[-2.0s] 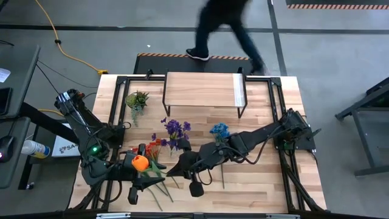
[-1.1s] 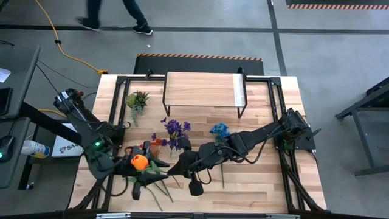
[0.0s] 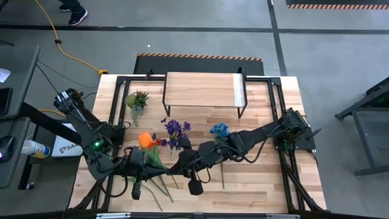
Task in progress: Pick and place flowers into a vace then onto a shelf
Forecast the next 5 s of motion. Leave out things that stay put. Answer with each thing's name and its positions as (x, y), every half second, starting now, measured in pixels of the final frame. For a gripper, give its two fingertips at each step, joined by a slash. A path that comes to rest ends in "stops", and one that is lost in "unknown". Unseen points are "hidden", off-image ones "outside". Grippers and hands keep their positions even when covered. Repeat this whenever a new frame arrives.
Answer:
orange tulip: (153, 155) (153, 155) (154, 157) (139, 161) (124, 165) (122, 163) (127, 159) (132, 153) (135, 147) (138, 145) (140, 144)
robot's left gripper: (169, 170)/(169, 171) (169, 170)/(169, 172) (168, 170)/(168, 171) (153, 168)/(153, 170) (143, 162)/(144, 163) (148, 164)/(149, 166) (153, 156)/(153, 158) (149, 148)/(150, 149) (153, 142)/(154, 143) stops
robot's right gripper: (166, 173)/(166, 173) (168, 180)/(167, 177) (173, 186)/(171, 179) (179, 183)/(175, 177) (187, 173)/(184, 164) (188, 173)/(184, 163) (187, 170)/(184, 161) (186, 169)/(183, 160) (185, 166)/(183, 157) (184, 161)/(182, 151) (183, 158)/(182, 149)

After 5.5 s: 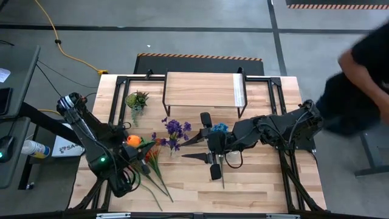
orange tulip: (142, 143) (144, 144) (149, 143) (152, 143) (154, 143) (155, 143) (156, 145) (155, 146) (154, 146) stops
robot's left gripper: (157, 139)/(157, 140) (158, 141)/(158, 142) (161, 140)/(162, 141) (162, 141)/(163, 142) (164, 142)/(164, 143) (164, 142)/(165, 145) (163, 142)/(166, 146) (163, 143)/(165, 148) (158, 144)/(160, 148) (154, 145)/(156, 150) (153, 146)/(154, 151)

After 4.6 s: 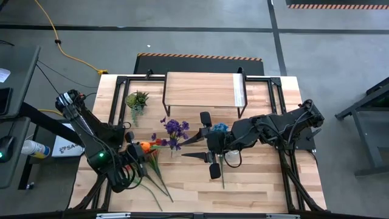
robot's left gripper: (154, 145)/(156, 150) (152, 147)/(154, 151) (147, 146)/(147, 148) (136, 157)/(136, 159) (127, 172)/(127, 174) stops
robot's right gripper: (182, 154)/(180, 145) (182, 154)/(180, 145) (182, 154)/(181, 145) (182, 154)/(181, 145) (190, 153)/(189, 144) (213, 179)/(211, 171) (227, 187)/(228, 181) (229, 189)/(230, 183) (229, 188)/(230, 182) (226, 188)/(228, 182) (229, 185)/(232, 179)

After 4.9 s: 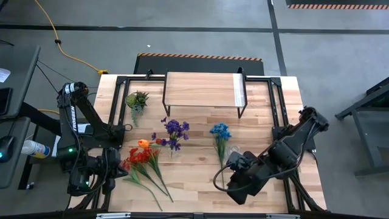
robot's right gripper: (228, 186)/(230, 180) (226, 187)/(229, 182) (224, 186)/(228, 181) (223, 189)/(228, 184) (221, 184)/(225, 179) (220, 186)/(224, 182) (219, 180)/(223, 176) (218, 175)/(223, 171) stops

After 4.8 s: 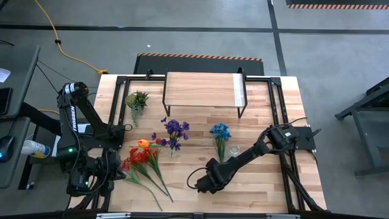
blue flower bunch: (221, 144) (221, 144) (221, 144) (209, 147) (201, 150) (198, 151) (204, 143) (206, 139) (205, 138) stops
robot's right gripper: (222, 179)/(228, 173) (217, 177)/(223, 170) (216, 178)/(222, 171) (216, 177)/(219, 174) (218, 177)/(219, 177) (219, 177)/(219, 176) (224, 169)/(224, 169) (222, 169)/(223, 169) (217, 168)/(217, 168) (222, 165)/(222, 165) (226, 179)/(226, 179)

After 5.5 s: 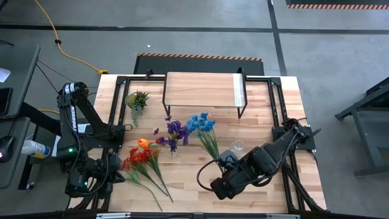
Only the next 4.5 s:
blue flower bunch: (207, 136) (208, 138) (207, 139) (202, 138) (193, 135) (189, 115) (201, 93) (225, 77) (247, 74) (262, 80)
robot's left gripper: (124, 180)/(124, 182) (124, 180)/(124, 183) (124, 180)/(124, 183) (125, 180)/(125, 183) (125, 183)/(125, 186) (126, 188)/(126, 190) (127, 187)/(127, 190) stops
robot's right gripper: (226, 180)/(226, 180) (222, 174)/(222, 174) (236, 187)/(236, 187) (235, 193)/(235, 193) (202, 179)/(202, 179) (203, 138)/(203, 138) (215, 121)/(215, 121) (229, 110)/(229, 110) (237, 114)/(237, 114) (237, 117)/(237, 117)

